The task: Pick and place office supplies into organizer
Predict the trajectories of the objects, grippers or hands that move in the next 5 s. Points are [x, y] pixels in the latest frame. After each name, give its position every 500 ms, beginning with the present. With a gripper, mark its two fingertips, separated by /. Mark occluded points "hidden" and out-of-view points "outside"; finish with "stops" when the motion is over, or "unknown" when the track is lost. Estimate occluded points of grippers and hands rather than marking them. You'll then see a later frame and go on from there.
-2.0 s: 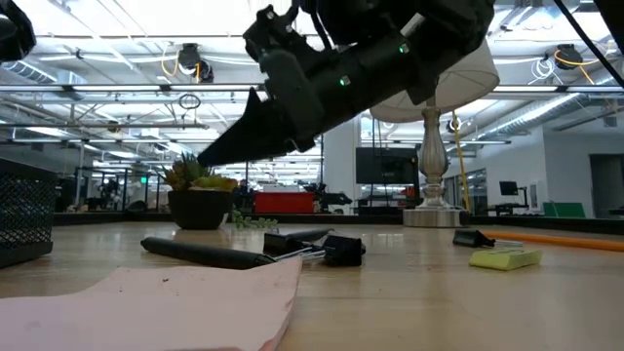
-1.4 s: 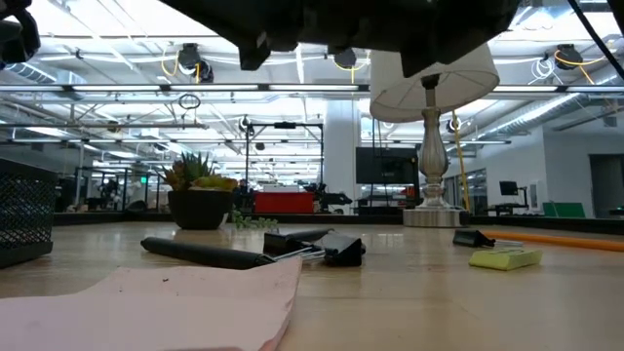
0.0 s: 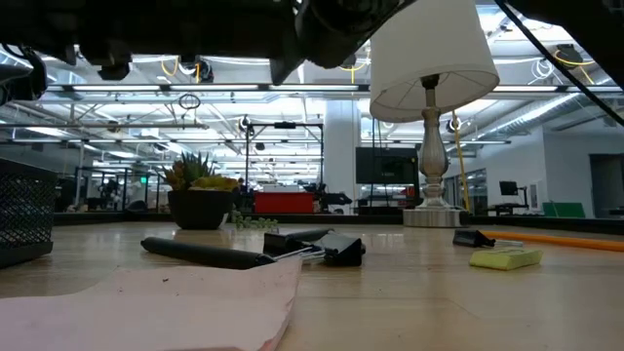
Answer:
robot's left gripper: outside outside outside outside [91, 4]/outside outside outside outside [88, 9]/outside [91, 24]/outside [74, 21]/outside
robot's right gripper: outside outside outside outside [141, 101]/[143, 102] [387, 118]/[396, 129] [420, 101]/[424, 118] [429, 132]/[434, 141] [477, 155]/[483, 157] [465, 172]/[472, 175] [471, 211]/[485, 211]

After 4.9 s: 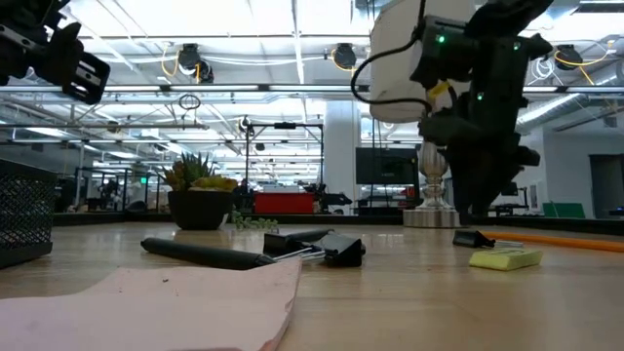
orange pencil: [551, 240] [551, 240] [551, 240] [551, 240] [530, 235] [448, 234] [425, 235] [425, 235] [425, 235] [425, 235] [422, 229]
robot's left gripper: [74, 25]/outside [75, 20]/outside [77, 24]/outside [78, 26]/outside [78, 26]/outside [86, 33]/[40, 3] [86, 34]/[40, 3] [96, 39]/[54, 11] [96, 46]/[54, 19] stops
robot's right gripper: [464, 203]/[479, 204] [467, 217]/[479, 215] [473, 227]/[482, 226] [473, 227]/[474, 227] [446, 219]/[448, 219] [367, 151]/[368, 152] [351, 131]/[352, 132] [338, 165]/[346, 175] [340, 196]/[351, 199] [356, 231]/[363, 230] [361, 241]/[365, 239]

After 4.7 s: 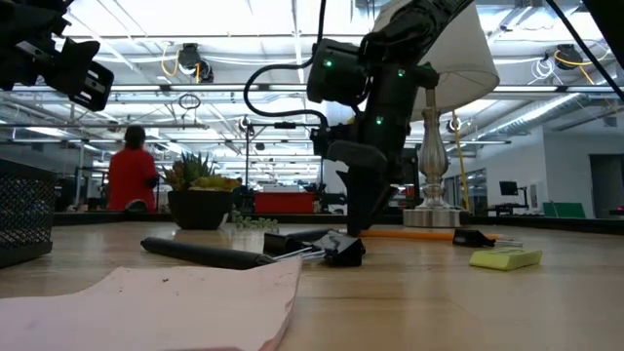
orange pencil: [425, 235] [420, 225] [414, 214] [409, 204] [321, 145] [239, 44] [202, 14] [184, 23] [166, 33] [163, 35] [163, 37]
robot's left gripper: [96, 46]/[54, 19] [96, 48]/[54, 21] [96, 48]/[54, 21] [95, 50]/[54, 23] [96, 50]/[54, 23] [106, 52]/[70, 26] [116, 58]/[85, 34] [117, 45]/[86, 17] [137, 34]/[112, 11] [154, 19]/outside [171, 18]/outside
robot's right gripper: [357, 232]/[363, 231] [368, 253]/[370, 251] [364, 248]/[365, 248] [341, 187]/[341, 187] [262, 104]/[263, 105] outside outside outside outside outside outside

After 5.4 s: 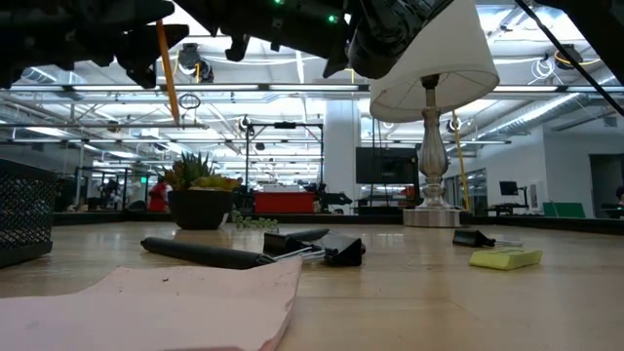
orange pencil: [163, 39] [98, 176] [53, 237] stops
robot's left gripper: [187, 27]/[173, 7] [176, 16]/[175, 15] [170, 9]/[169, 8] [170, 10]/[166, 4] [170, 18]/[162, 7] [170, 25]/[162, 14] [170, 30]/[162, 20] [153, 30]/[143, 18] [170, 31]/[164, 20] [168, 37]/[162, 25] [162, 81]/[157, 70]
robot's right gripper: outside outside outside outside outside [256, 65]/[264, 116] [278, 56]/[278, 105] [274, 97]/[279, 120] [272, 119]/[277, 130] [271, 132]/[273, 140] [385, 141]/[373, 151]

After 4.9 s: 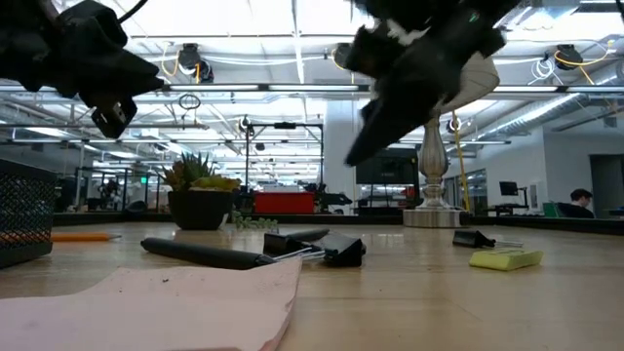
black binder clip: [480, 239] [480, 239] [480, 239] [479, 238] [479, 237] [433, 186] [375, 123] [318, 59] [270, 49] [253, 52] [253, 55]
robot's left gripper: [162, 80]/[157, 69] [163, 75]/[158, 64] [166, 63]/[160, 52] [165, 63]/[160, 51] [162, 59]/[156, 46] [162, 62]/[156, 50] [177, 61]/[172, 48] [200, 86]/[191, 57] [236, 82]/[231, 46] [235, 94]/[238, 66] [250, 96]/[257, 72]
robot's right gripper: [359, 148]/[351, 156] [443, 178]/[423, 185] [472, 215]/[448, 217] [465, 229]/[445, 226] [468, 234]/[455, 232] [408, 109]/[394, 123] [358, 38]/[354, 56] [316, 26]/[316, 50] [239, 40]/[251, 53] [241, 38]/[254, 54] [241, 44]/[254, 59]

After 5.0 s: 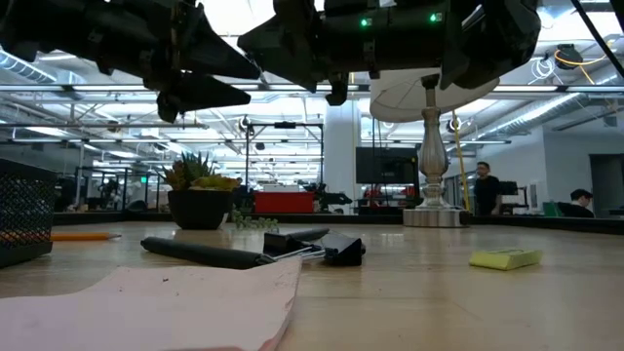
black binder clip: [253, 55] [253, 61] [253, 63] [253, 72] [244, 51] hidden hidden hidden hidden hidden hidden
robot's left gripper: [250, 96]/[257, 72] [256, 107]/[267, 82] [261, 110]/[272, 85] [265, 98]/[268, 93] [261, 74]/[261, 72] outside outside outside outside outside outside
robot's right gripper: [241, 44]/[254, 59] [242, 48]/[255, 62] [241, 52]/[254, 66] [238, 51]/[251, 67] [233, 15]/[250, 37] outside [322, 53]/[327, 74] [322, 38]/[324, 64] [322, 65]/[325, 86] [324, 77]/[326, 96] [325, 85]/[328, 103]

